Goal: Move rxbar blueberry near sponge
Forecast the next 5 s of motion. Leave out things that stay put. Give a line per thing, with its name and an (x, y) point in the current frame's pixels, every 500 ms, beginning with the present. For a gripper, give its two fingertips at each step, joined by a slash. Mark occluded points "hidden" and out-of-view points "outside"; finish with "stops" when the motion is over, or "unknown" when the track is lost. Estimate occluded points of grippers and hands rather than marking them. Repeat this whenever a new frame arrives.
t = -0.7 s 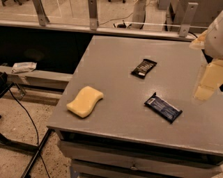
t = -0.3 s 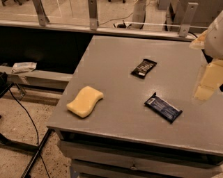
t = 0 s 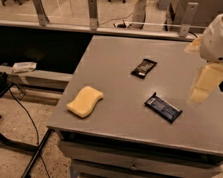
blue rxbar blueberry: (163, 108) (163, 108) (163, 108) (163, 108) (164, 110) (164, 113) (157, 107) (139, 100) (103, 102) (105, 105) (105, 105)
robot gripper with yellow fingers: (192, 104)/(185, 51) (177, 112)/(174, 62) (167, 121)/(169, 74) (158, 130)/(166, 85) (155, 129)/(163, 95) (155, 121)/(160, 103) (149, 112)/(153, 99) (132, 107)/(135, 93) (98, 109)/(99, 95) (100, 114)/(100, 94) (103, 120)/(101, 85)

